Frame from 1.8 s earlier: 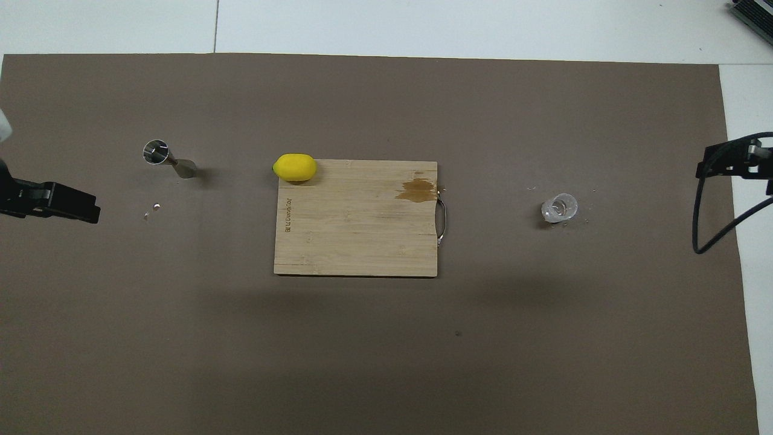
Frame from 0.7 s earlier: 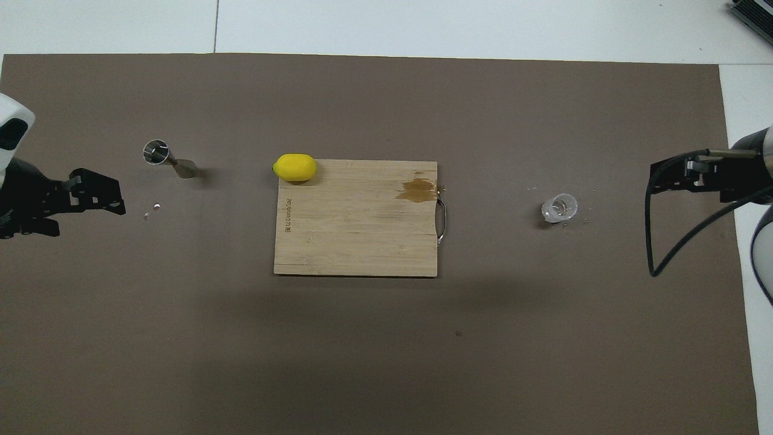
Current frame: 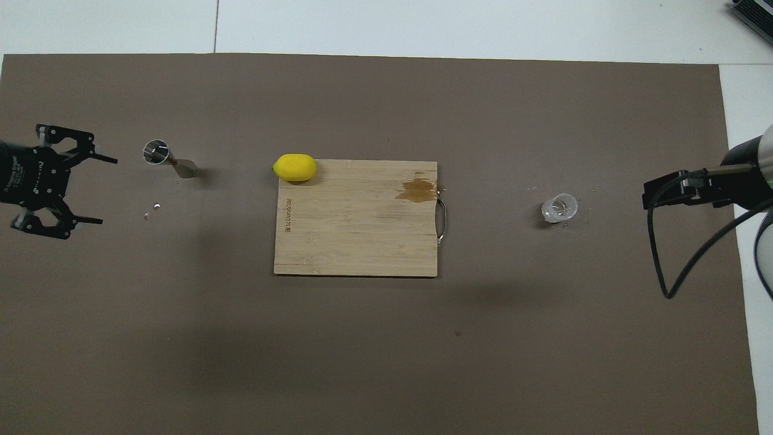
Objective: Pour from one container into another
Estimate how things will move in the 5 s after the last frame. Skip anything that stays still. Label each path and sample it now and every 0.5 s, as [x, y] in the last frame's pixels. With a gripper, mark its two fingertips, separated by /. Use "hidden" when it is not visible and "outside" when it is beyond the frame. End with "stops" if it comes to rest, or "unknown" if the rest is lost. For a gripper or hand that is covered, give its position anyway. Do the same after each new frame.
robot's left gripper: [111, 161]/[98, 216] [90, 134]/[120, 178] [84, 144]/[121, 176] [115, 155]/[148, 187] [130, 157]/[162, 191] [129, 157]/[163, 188] [136, 154]/[171, 183] [141, 151]/[178, 177] [136, 143]/[174, 168] [141, 144]/[174, 165] [141, 143]/[171, 161]

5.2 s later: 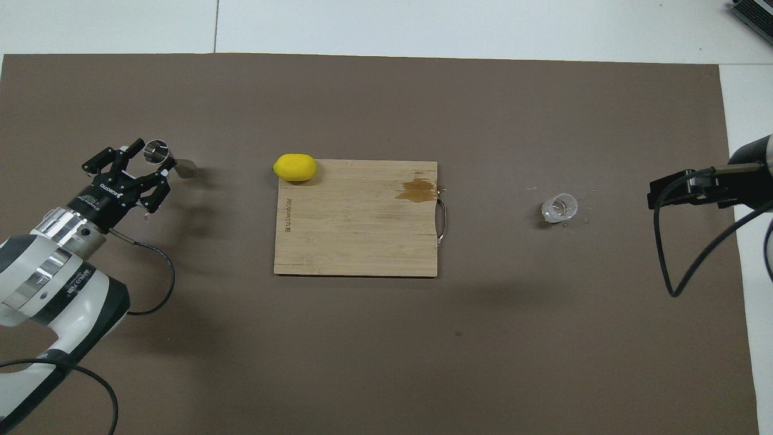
metal jigger: [170, 160] [170, 160] [171, 158] [173, 145] [204, 143] [272, 155] [350, 174] [384, 175] [397, 176] stops
robot's left gripper: [140, 141]/[169, 158] [144, 140]/[170, 155] [146, 140]/[168, 152] [153, 124]/[174, 142] [176, 117]/[193, 138] [257, 127]/[272, 149] [348, 149]/[365, 170] [393, 147]/[409, 166] [392, 151]/[408, 170] [393, 153]/[408, 172] [390, 156]/[405, 175]
robot's right gripper: [719, 200]/[653, 201] [719, 200]/[653, 201] [719, 200]/[653, 201] [719, 200]/[653, 201] [719, 200]/[653, 201] [719, 200]/[653, 201] [719, 200]/[655, 200] [716, 212]/[653, 187] [670, 210]/[636, 159] [644, 199]/[631, 148] [611, 206]/[605, 162]

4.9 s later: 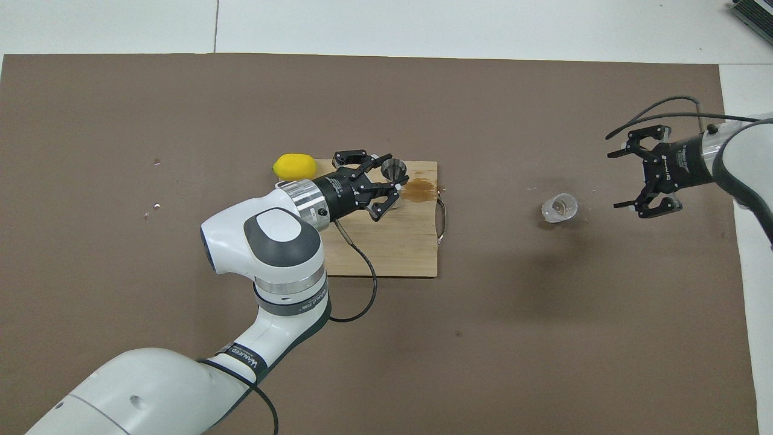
small clear glass: [559, 208] [559, 208] [559, 208] [559, 208] [559, 208] [558, 204] [557, 184] [525, 159] [483, 155] [447, 152] [426, 155]
robot's left gripper: [390, 156]/[405, 174] [389, 156]/[404, 175] [382, 152]/[404, 180] [372, 152]/[398, 192] [338, 120]/[357, 169] [266, 97]/[277, 149] [216, 122]/[198, 170] [178, 169]/[131, 192] [150, 199]/[94, 204] [146, 197]/[87, 199] [118, 211]/[52, 212]
robot's right gripper: [618, 203]/[612, 157] [588, 217]/[582, 176] [571, 228]/[564, 188] [566, 229]/[560, 189] [559, 227]/[554, 188] [555, 217]/[552, 195] [552, 197]/[552, 174] [519, 175]/[521, 151] [482, 171]/[483, 146] [451, 169]/[449, 144] [436, 169]/[430, 144]

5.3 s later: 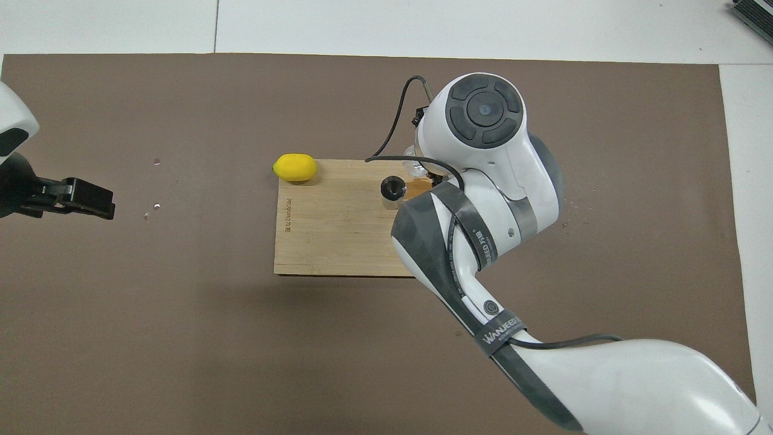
robot's right gripper: [432, 170]/[425, 145] [434, 169]/[425, 144] [432, 170]/[421, 146] [430, 173]/[418, 150] [433, 176]/[420, 153] [427, 180]/[414, 157] stops

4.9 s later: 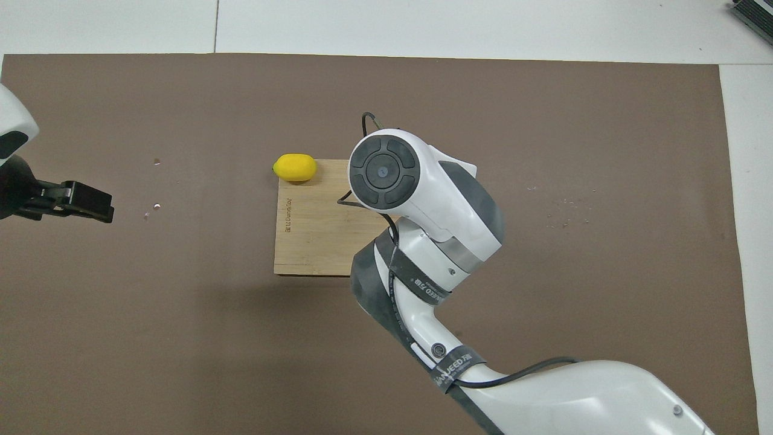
small clear glass: hidden hidden [417, 173] [436, 168] [486, 179] [530, 197] [554, 209] [555, 214] stops
robot's right gripper: [426, 181]/[414, 158] [431, 180]/[421, 157] [430, 182]/[422, 157] [444, 183]/[441, 158] [488, 195]/[486, 172] [528, 208]/[527, 186] [553, 223]/[550, 201] [562, 230]/[555, 188] [583, 232]/[557, 195] [597, 219]/[551, 204] [674, 200]/[616, 187]

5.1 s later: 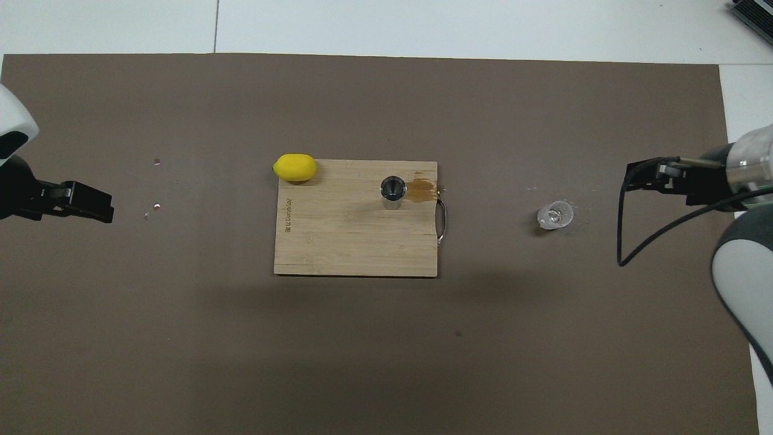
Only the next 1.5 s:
robot's right gripper: [686, 197]/[627, 184] [751, 194]/[681, 183] [727, 192]/[659, 189] [721, 195]/[653, 193]

